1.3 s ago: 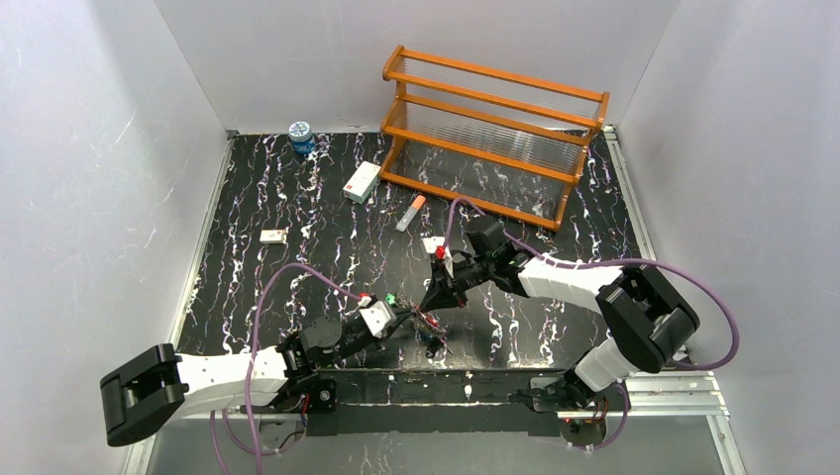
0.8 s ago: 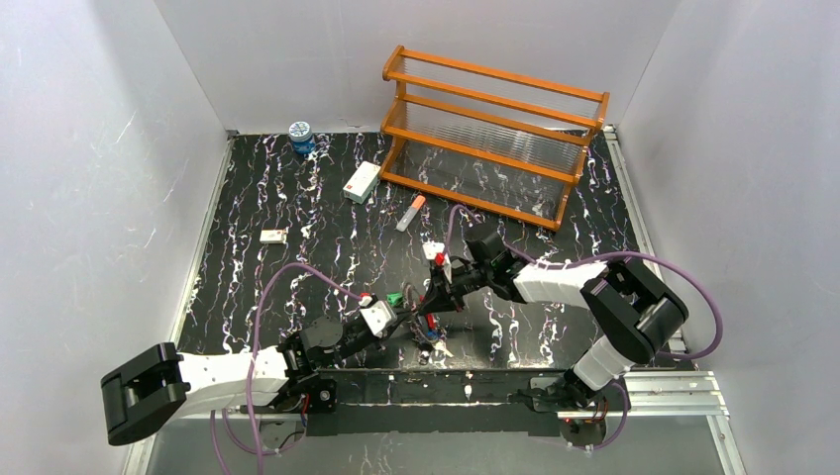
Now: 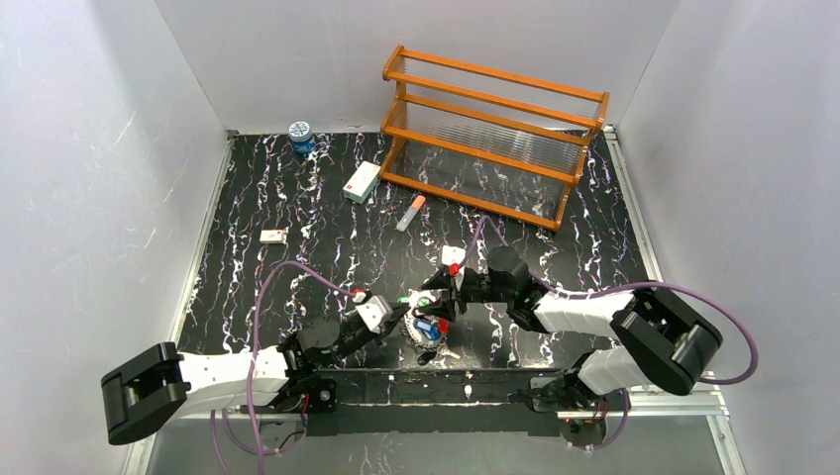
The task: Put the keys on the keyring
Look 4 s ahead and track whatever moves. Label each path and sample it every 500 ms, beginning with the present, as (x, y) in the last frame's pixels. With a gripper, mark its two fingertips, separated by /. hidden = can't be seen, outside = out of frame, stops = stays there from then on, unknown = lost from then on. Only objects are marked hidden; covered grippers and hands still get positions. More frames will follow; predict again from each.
robot's left gripper: (410, 303)/(412, 306) (369, 265)/(405, 285) (303, 229)/(341, 227) (285, 257)/(322, 252) (290, 246)/(327, 244) stops
robot's right gripper: (418, 308)/(421, 287) (449, 270)/(466, 246) (505, 236)/(536, 229) (528, 250)/(562, 247) (536, 243)/(570, 242) (540, 237)/(574, 239) stops

